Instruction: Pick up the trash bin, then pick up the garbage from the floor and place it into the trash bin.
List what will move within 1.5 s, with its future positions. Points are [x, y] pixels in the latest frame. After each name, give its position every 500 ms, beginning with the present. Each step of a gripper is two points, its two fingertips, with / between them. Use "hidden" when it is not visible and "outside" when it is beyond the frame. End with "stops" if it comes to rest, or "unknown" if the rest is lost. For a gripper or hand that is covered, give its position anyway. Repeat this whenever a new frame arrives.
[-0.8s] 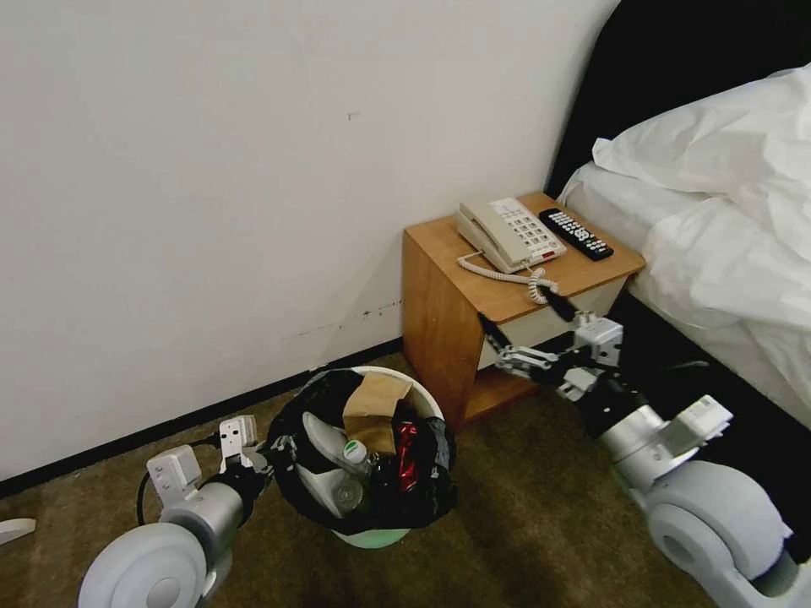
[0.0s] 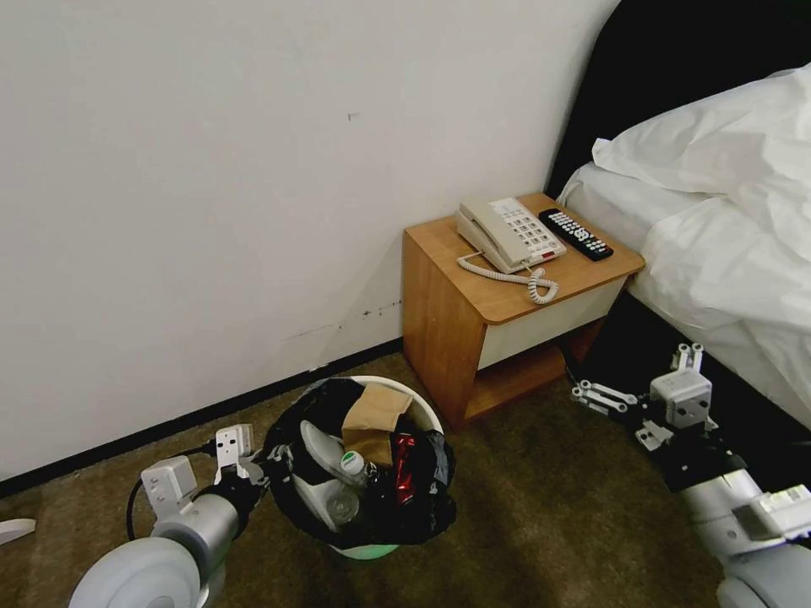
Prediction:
robot's right gripper: [644, 315]/[564, 345] [658, 332]/[572, 359] [658, 334]/[570, 363] [653, 340]/[566, 370]

